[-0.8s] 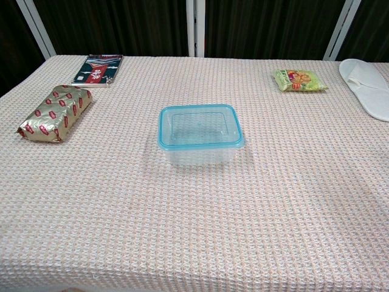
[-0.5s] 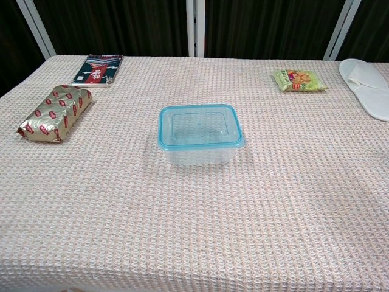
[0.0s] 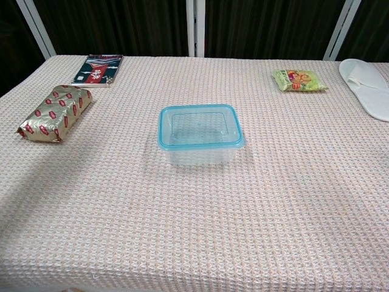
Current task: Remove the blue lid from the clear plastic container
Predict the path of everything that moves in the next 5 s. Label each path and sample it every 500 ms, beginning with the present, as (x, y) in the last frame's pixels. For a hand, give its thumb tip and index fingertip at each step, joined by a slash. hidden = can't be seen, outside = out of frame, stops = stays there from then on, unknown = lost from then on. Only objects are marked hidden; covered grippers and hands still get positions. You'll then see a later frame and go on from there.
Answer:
blue plastic lid: (200, 127) (200, 127) (194, 121) (188, 116) (188, 116) (189, 116) (190, 116) (194, 118) (196, 119) stops
clear plastic container: (200, 134) (200, 134) (194, 129) (188, 124) (188, 124) (188, 124) (190, 124) (193, 126) (196, 127) stops
left robot hand: outside (160, 165)/(216, 92) (164, 152)/(211, 88) (168, 139)/(205, 84) (166, 139)/(204, 91) (164, 137)/(200, 94) (167, 138)/(199, 98) (170, 140)/(202, 99) (173, 141)/(204, 101) stops
right robot hand: outside outside outside outside outside outside outside (288, 141)/(267, 39) (241, 147)/(218, 54) (221, 149)/(196, 60) (215, 150)/(188, 63)

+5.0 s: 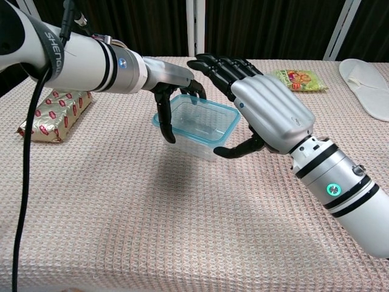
blue plastic lid: (197, 119) (196, 119) (196, 119) (197, 117) (197, 114) (195, 109) (194, 106) (191, 106) (194, 97) (240, 56) (266, 88)
left robot hand: (174, 142)/(205, 101) (173, 142)/(204, 101) (174, 143)/(204, 101) (174, 142)/(203, 101) (174, 144)/(203, 102) (174, 144)/(202, 102) (170, 141)/(200, 96) (164, 139)/(198, 91) (156, 127)/(188, 77) (106, 97)/(134, 42) outside
right robot hand: (215, 150)/(188, 63) (210, 155)/(183, 69) (208, 151)/(180, 64) (211, 145)/(186, 57) (213, 138)/(189, 46) (215, 124)/(192, 42) (217, 120)/(199, 76) (216, 116)/(209, 108) (219, 103)/(218, 98) (266, 60)/(265, 54) (309, 67)/(301, 15)

